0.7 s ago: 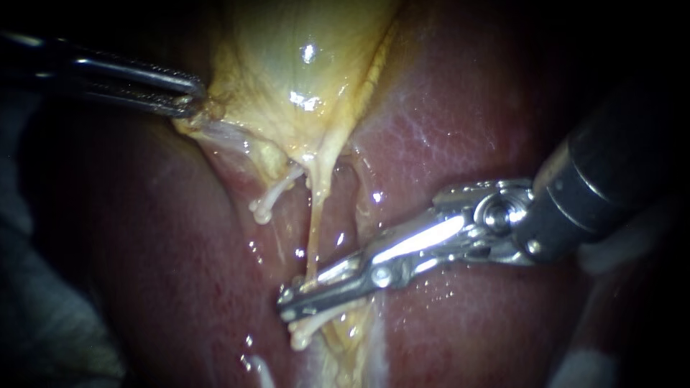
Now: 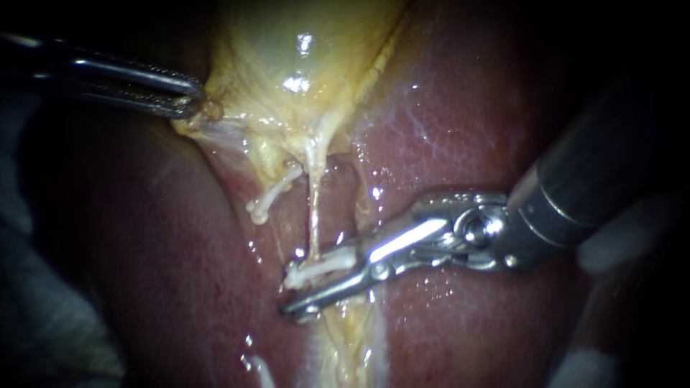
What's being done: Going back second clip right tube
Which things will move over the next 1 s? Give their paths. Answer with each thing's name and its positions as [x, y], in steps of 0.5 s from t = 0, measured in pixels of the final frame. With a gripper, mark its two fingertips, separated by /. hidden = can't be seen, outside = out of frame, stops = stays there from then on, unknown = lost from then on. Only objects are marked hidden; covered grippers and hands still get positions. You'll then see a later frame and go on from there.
white surgical clip: [321, 267] [333, 254] [336, 254]
cream surgical clip: [327, 297] [333, 281] [335, 280]
right gripper: [289, 269]/[284, 310] [308, 228]/[298, 271] [368, 208]/[368, 274]

